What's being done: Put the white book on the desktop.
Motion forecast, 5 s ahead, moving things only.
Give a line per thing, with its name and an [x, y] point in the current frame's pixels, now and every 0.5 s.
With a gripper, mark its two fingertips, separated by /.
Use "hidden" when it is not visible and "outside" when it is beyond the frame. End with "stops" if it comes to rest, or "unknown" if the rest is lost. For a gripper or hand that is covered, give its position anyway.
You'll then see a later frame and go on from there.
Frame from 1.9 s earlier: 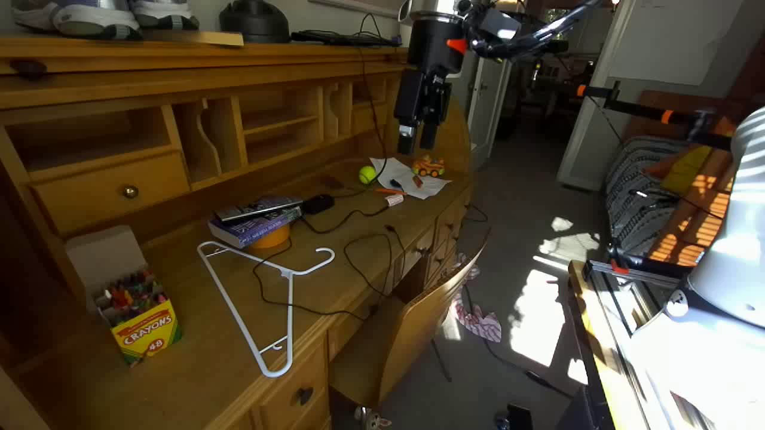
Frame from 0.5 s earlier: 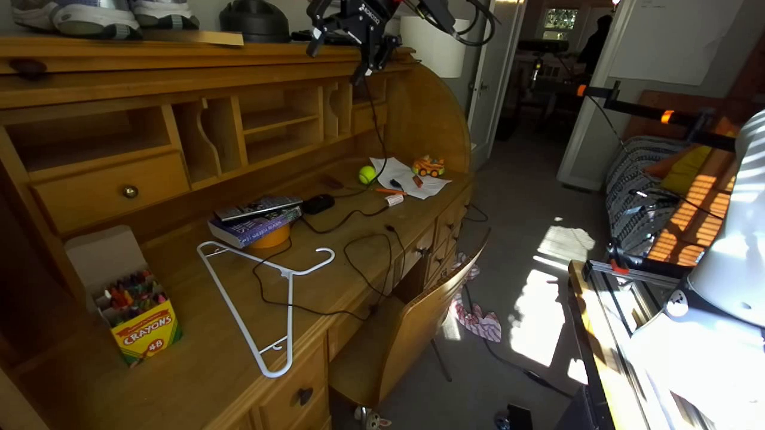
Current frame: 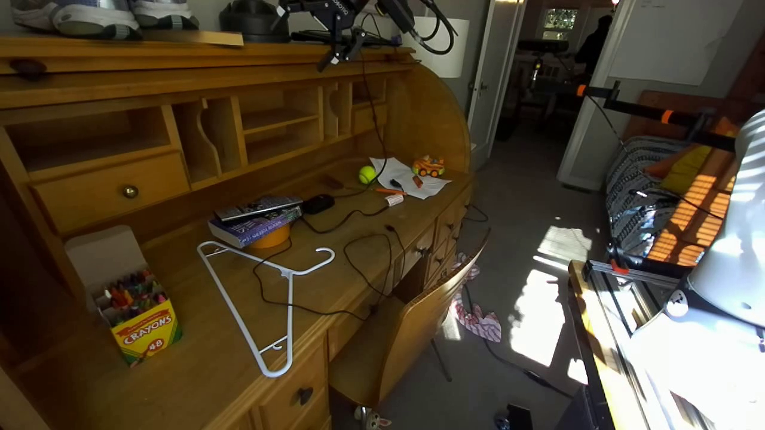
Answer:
white paperback book: [192, 37] [192, 37] [192, 37] [192, 37] [192, 37] [192, 37] [192, 35] [194, 31] [203, 27] [216, 23] [234, 19]
gray and blue sneaker: [158, 11] [158, 11] [158, 11] [158, 11] [158, 11] [158, 11] [158, 11] [160, 10] [169, 10] [175, 10] [178, 13]
gripper: [317, 69]/[276, 34] [312, 61]/[270, 24] [285, 43]/outside [258, 48]/[222, 0] [253, 50]/[221, 3] [244, 51]/[216, 10] [228, 45]/[213, 21] [225, 38]/[218, 27] [236, 27]/[228, 16] [244, 15]/[236, 5] [265, 11]/[258, 1]

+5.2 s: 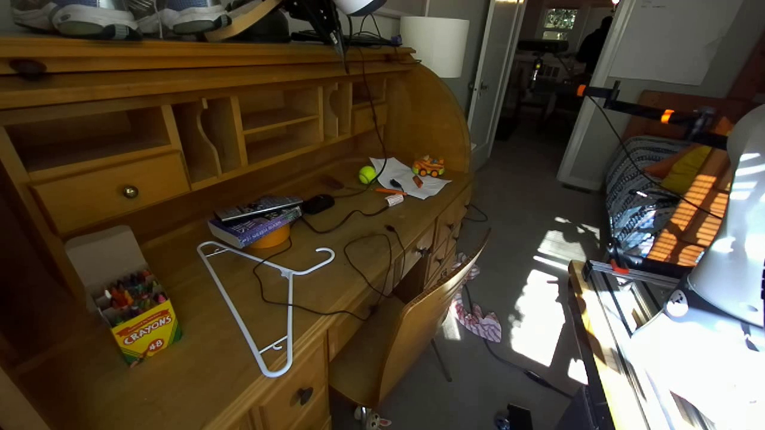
white paperback book: [243, 18] [251, 12] [253, 6] [273, 18] [307, 42] [341, 65] [345, 104] [337, 125] [333, 132] [333, 153] [337, 175]
gripper: [271, 6]/outside outside outside outside outside [363, 45]/[360, 35] [366, 88]/[362, 79] [358, 109]/[355, 100] [356, 109]/[352, 101] [358, 138]/[354, 130] [360, 160]/[356, 152]

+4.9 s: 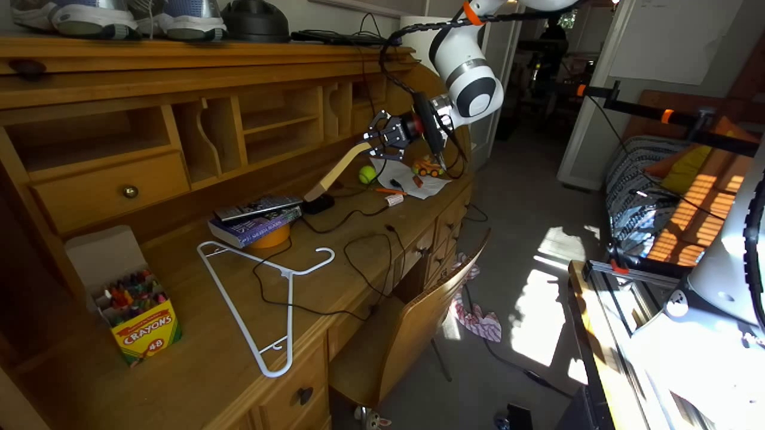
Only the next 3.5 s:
white paperback book: [336, 172] [340, 183] [345, 194] [351, 201] [345, 218] stops
gripper: [360, 155]/[356, 148] [362, 176]/[359, 168] [368, 189]/[365, 182] [374, 196]/[371, 189] [391, 213]/[376, 196] [419, 200]/[393, 180] [451, 175]/[425, 165] [468, 130]/[450, 131]

